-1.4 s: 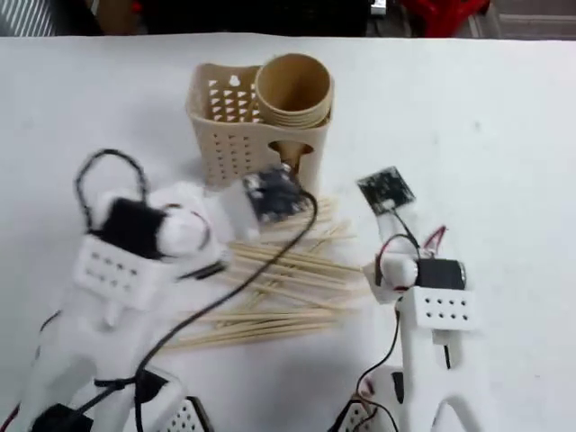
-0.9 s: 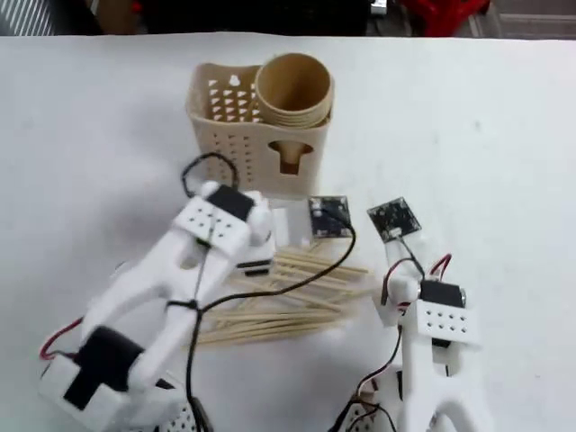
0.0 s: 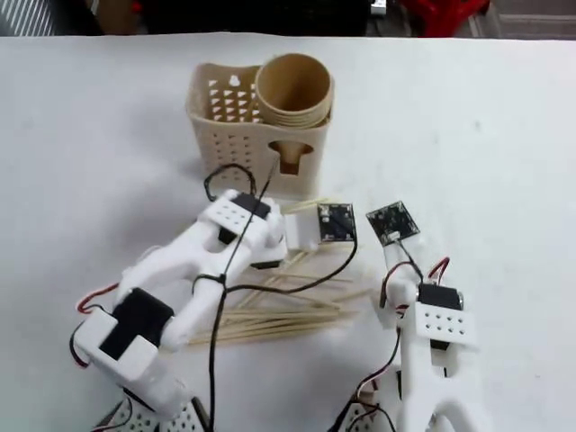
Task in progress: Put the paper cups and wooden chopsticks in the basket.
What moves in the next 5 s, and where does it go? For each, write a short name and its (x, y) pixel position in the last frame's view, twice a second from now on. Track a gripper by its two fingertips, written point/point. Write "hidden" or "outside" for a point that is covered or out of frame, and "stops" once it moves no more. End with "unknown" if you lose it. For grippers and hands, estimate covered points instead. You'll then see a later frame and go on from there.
large bundle of wooden chopsticks: (265, 229) (267, 228) (269, 226) (281, 218) (270, 228) (263, 233) (263, 231) (262, 227) stops
few wooden chopsticks: (275, 256) (275, 256) (275, 256) (275, 256) (275, 256) (270, 259) (268, 258) (268, 258) (267, 259) (261, 260) (257, 261)
left gripper: (274, 238)/(275, 252) (278, 233)/(279, 244) (283, 229)/(284, 237) (308, 211)/(311, 219) (299, 224)/(302, 236) (281, 237)/(284, 258) (268, 234)/(271, 261) (281, 237)/(283, 254) (281, 237)/(283, 253) (266, 243)/(268, 261) (261, 247)/(263, 268)

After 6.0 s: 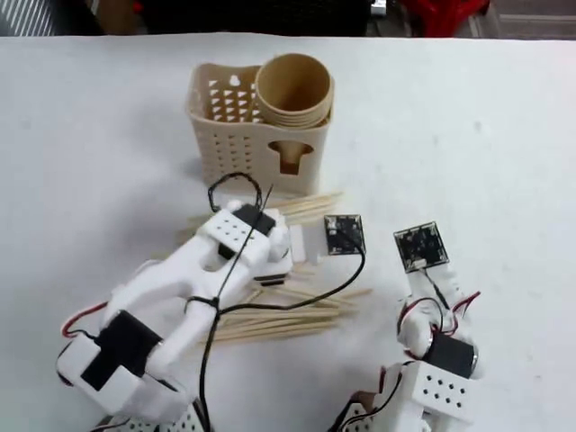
few wooden chopsticks: (257, 261) (260, 258) (264, 234) (242, 109) (212, 48) (214, 51) (222, 62) (228, 79) (243, 101) (247, 104) (247, 104)
wooden chopstick: (268, 291) (270, 299) stops
pair of wooden chopsticks: (279, 281) (289, 285) stops
left gripper: (278, 250)/(279, 282) (281, 252)/(282, 267) (284, 229)/(285, 237) (238, 108)/(246, 115) (207, 45)/(215, 49) (209, 40)/(217, 43) (216, 45)/(224, 47) (216, 48)/(235, 51) (198, 49)/(223, 55) (170, 68)/(196, 79) (219, 179)/(234, 203)

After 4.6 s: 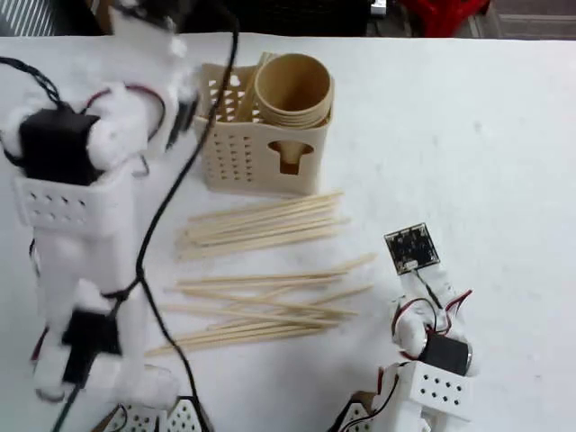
few wooden chopsticks: (261, 281) (261, 281) (261, 281) (261, 281) (261, 279) (263, 269) (258, 250) (239, 166) (212, 32) (223, 43) (219, 71)
left gripper: (165, 72)/(190, 85) (232, 205)/(245, 232) (275, 228)/(282, 258) (276, 234)/(283, 264) (278, 254)/(281, 283) (281, 255)/(283, 271) (275, 241)/(277, 250) (248, 155)/(254, 161) (209, 13)/(219, 14) (221, 20)/(230, 22) (174, 29)/(193, 32)

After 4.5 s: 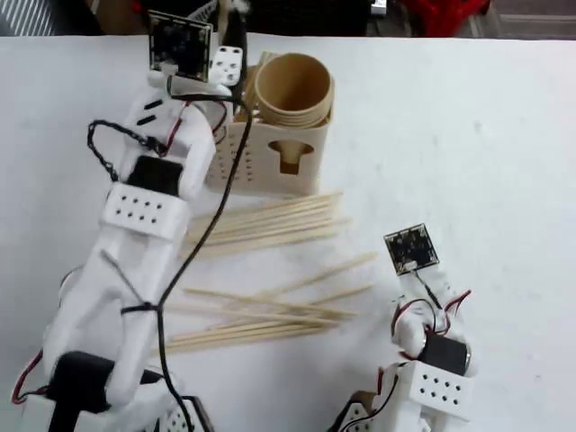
few wooden chopsticks: (223, 43) (219, 71) (215, 98) stops
wooden chopstick: (270, 302) (270, 302) (270, 302) (270, 302) (270, 302) (270, 302) (270, 302) (268, 298) (261, 281) (255, 320) (254, 309)
wooden chopstick: (250, 316) (250, 316) (250, 316) (250, 316) (250, 316) (250, 316) (250, 314) (251, 304) (255, 285) (261, 346) (261, 346)
pair of wooden chopsticks: (293, 287) (293, 287) (293, 287) (293, 287) (293, 287) (293, 287) (293, 287) (298, 284) (304, 283) stops
left gripper: (221, 20)/(230, 22) (174, 29)/(193, 32) (126, 39)/(155, 42) (46, 80)/(74, 77) (72, 134)/(95, 129) (74, 144)/(96, 139) stops
right gripper: (403, 281)/(420, 276) (403, 281)/(420, 276) (403, 281)/(420, 276) (381, 269)/(399, 260) (297, 284)/(307, 266) (245, 311)/(248, 285) (245, 315)/(248, 290) (248, 301)/(249, 286) (259, 280)/(262, 273) (266, 273)/(275, 253) (239, 311)/(244, 290)

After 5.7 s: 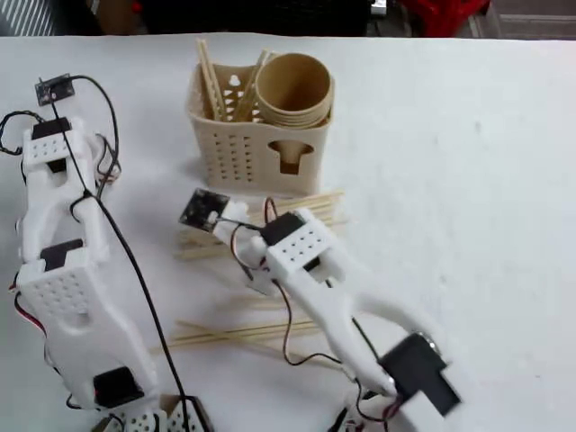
wooden chopstick: (266, 272) (245, 192) (223, 112) (208, 64) (216, 125) stops
pair of wooden chopsticks: (308, 299) (308, 299) (308, 299) (308, 299) (308, 299) (308, 298) (311, 296) (310, 287) (292, 267) (247, 185) (209, 76)
right gripper: (255, 272)/(258, 266) (238, 196)/(243, 191) (221, 121)/(227, 117) (210, 65)/(221, 61) (227, 120)/(249, 108) (259, 271)/(265, 249) (275, 303)/(277, 280) (275, 290)/(277, 278) (266, 267)/(269, 260) (232, 180)/(237, 174) (197, 66)/(204, 62)

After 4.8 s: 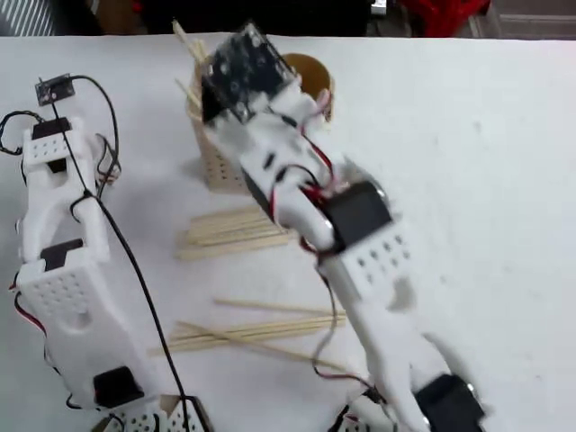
wooden chopstick: (261, 346) (261, 346) (261, 346) (261, 346) (261, 346) (262, 345) (262, 332) (260, 309) (256, 285) stops
pair of wooden chopsticks: (216, 90) (198, 55) (198, 61) (210, 92) (214, 105) stops
wooden chopstick: (300, 309) (300, 309) (300, 309) (300, 309) (300, 309) (300, 309) (299, 303) (299, 285) (299, 264) stops
small bundle of wooden chopsticks: (247, 335) (247, 335) (247, 335) (247, 335) (247, 335) (247, 335) (246, 329) (246, 316) (246, 302) stops
left gripper: (75, 145)/(96, 139) (75, 145)/(96, 139) (75, 145)/(96, 139) (75, 145)/(96, 139) (75, 145)/(96, 139) (75, 145)/(96, 139) (75, 145)/(96, 139) (76, 141)/(99, 136) (81, 130)/(104, 127) (182, 196)/(196, 213) (261, 240)/(268, 271)
right gripper: (207, 82)/(214, 77) (181, 43)/(190, 38) (186, 67)/(196, 59) (210, 135)/(223, 120) (225, 316)/(227, 291) (244, 349)/(242, 323) (254, 341)/(253, 318) (262, 294)/(267, 273) (278, 232)/(292, 214) (340, 260)/(359, 248) (386, 284)/(407, 276)

